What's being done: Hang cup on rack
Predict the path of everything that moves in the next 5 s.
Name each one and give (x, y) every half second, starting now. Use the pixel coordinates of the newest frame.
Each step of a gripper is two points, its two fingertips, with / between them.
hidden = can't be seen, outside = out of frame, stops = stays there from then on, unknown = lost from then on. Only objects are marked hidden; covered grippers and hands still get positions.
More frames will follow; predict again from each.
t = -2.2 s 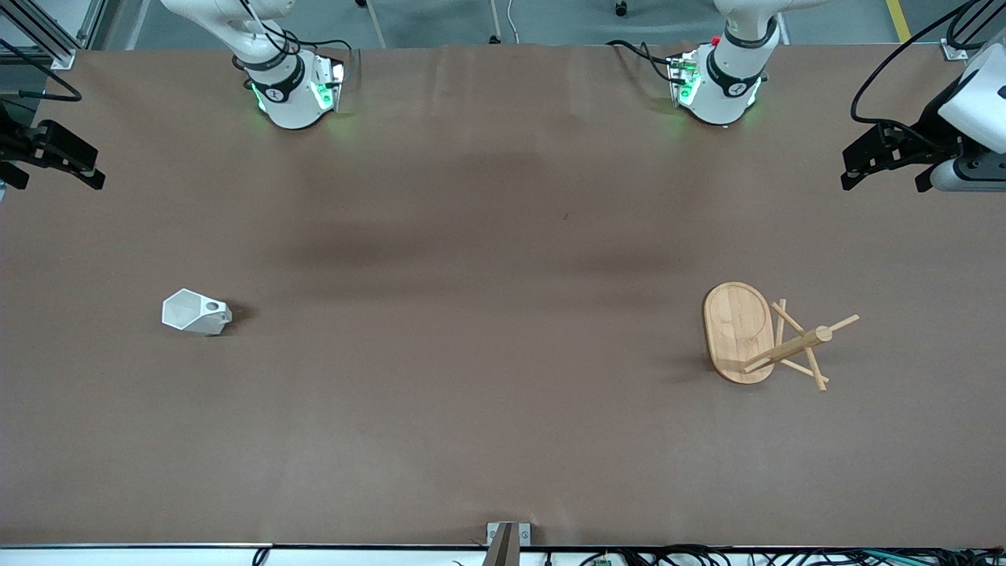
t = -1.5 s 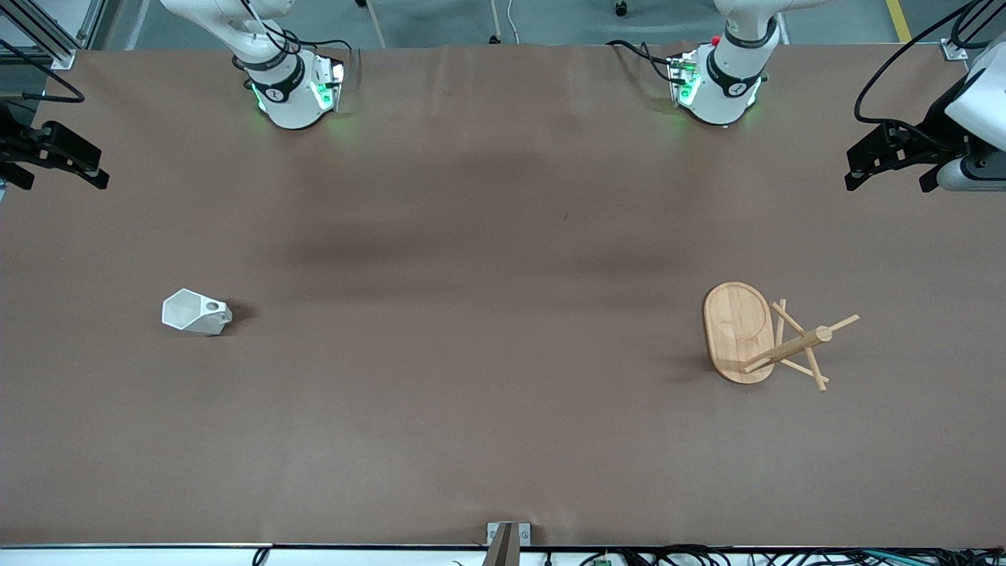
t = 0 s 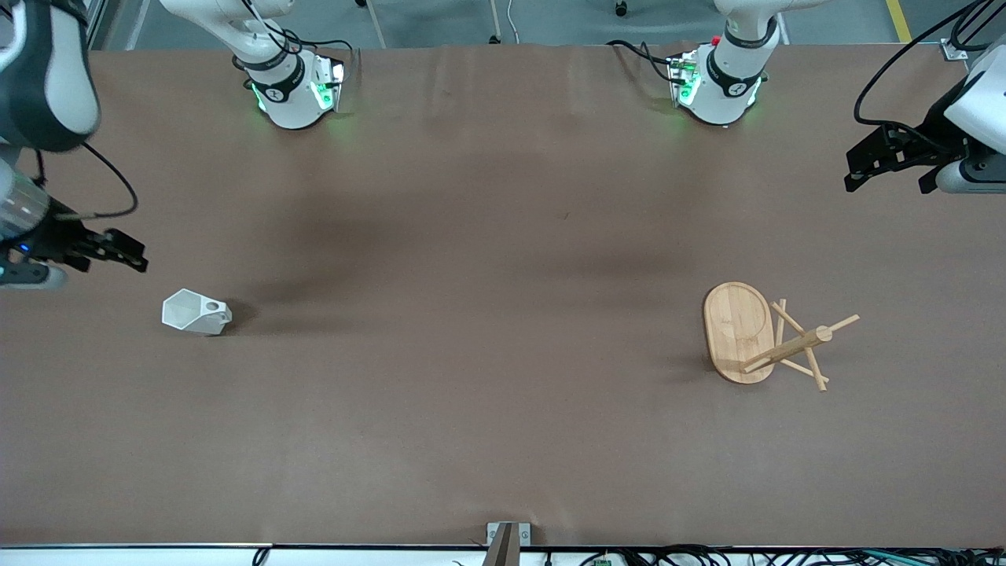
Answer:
white faceted cup: (196, 313) (196, 313) (196, 313) (196, 313) (197, 310) (215, 297) (273, 278) (357, 265) (424, 235) (471, 192) (486, 167)
robot's left gripper: (851, 186)/(920, 187) (849, 187)/(918, 188) (847, 189)/(915, 191) (846, 189)/(915, 191) (846, 189)/(915, 191) (851, 190)/(919, 191) (844, 190)/(913, 193) (714, 168)/(771, 197) (599, 118)/(646, 161) (520, 88)/(557, 135) (499, 107)/(529, 153)
robot's right gripper: (90, 267)/(143, 267) (119, 302)/(164, 300) (137, 311)/(177, 304) (155, 318)/(187, 312) (177, 315)/(178, 314) (181, 303)/(182, 303) (251, 286)/(252, 285) (348, 275)/(348, 274) (414, 251)/(415, 249) (462, 210)/(463, 208) (478, 185)/(478, 184)

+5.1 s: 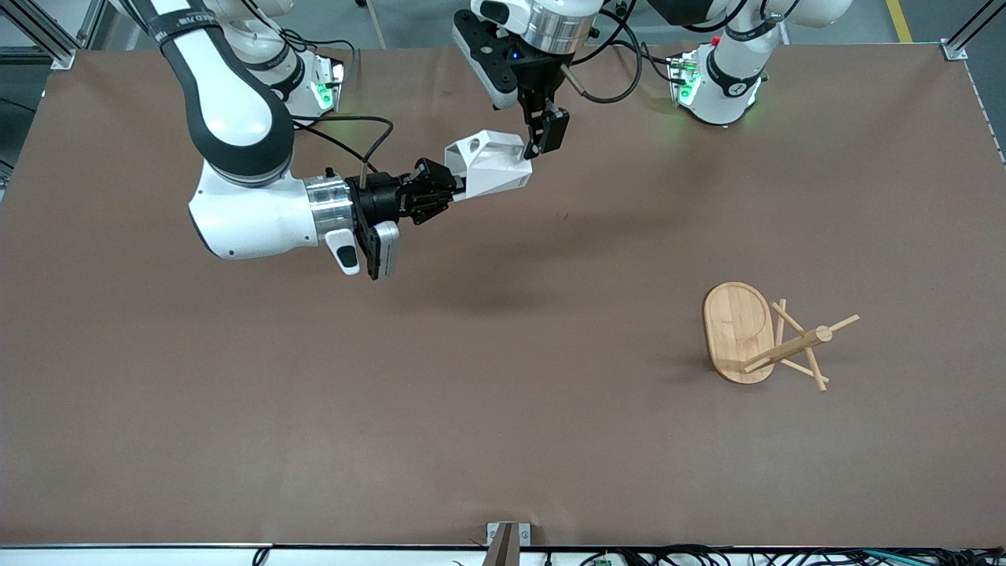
white faceted cup: (487, 164) (487, 153) (492, 144) (502, 152) (512, 162) (536, 187) (595, 240) (673, 279) (705, 287) (711, 285) (715, 283)
robot's left gripper: (499, 109)/(528, 155) (505, 116)/(529, 163) (506, 119)/(529, 166) (508, 126)/(524, 161) (516, 134)/(535, 170) (551, 166)/(576, 201) (598, 207)/(630, 240) (660, 244)/(701, 268) (704, 256)/(744, 272) (686, 244)/(722, 261) (697, 246)/(730, 265)
robot's right gripper: (478, 182)/(479, 181) (478, 173)/(479, 172) (485, 163)/(485, 162) (488, 161)/(489, 159) (488, 164)/(492, 151) (449, 208)/(463, 168) (324, 268)/(352, 235) (166, 288)/(214, 264) (45, 271)/(113, 249) (23, 217)/(92, 211) (42, 194)/(107, 196)

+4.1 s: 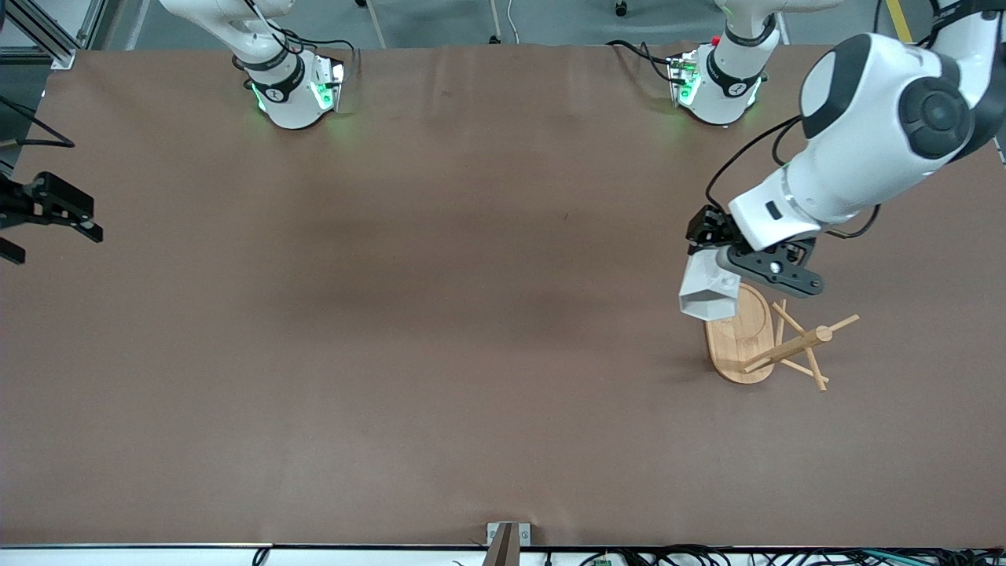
white faceted cup: (709, 286) (712, 284) (716, 283) (721, 284) (731, 293) (734, 301) (748, 310) (757, 313) (763, 319) (766, 326) (769, 332)
robot's left gripper: (692, 250)/(731, 265) (691, 245)/(726, 263) (698, 246)/(731, 265) (714, 252)/(746, 271) (723, 260)/(754, 280) (726, 269)/(757, 289) (738, 277)/(770, 297) (747, 279)/(779, 299) (753, 285)/(784, 306) (757, 288)/(794, 312) (774, 282)/(823, 301)
robot's right gripper: (26, 255)/(97, 237) (31, 202)/(98, 200) (42, 195)/(107, 198) (40, 198)/(105, 199) (36, 199)/(102, 200) (44, 200)/(110, 199) stops

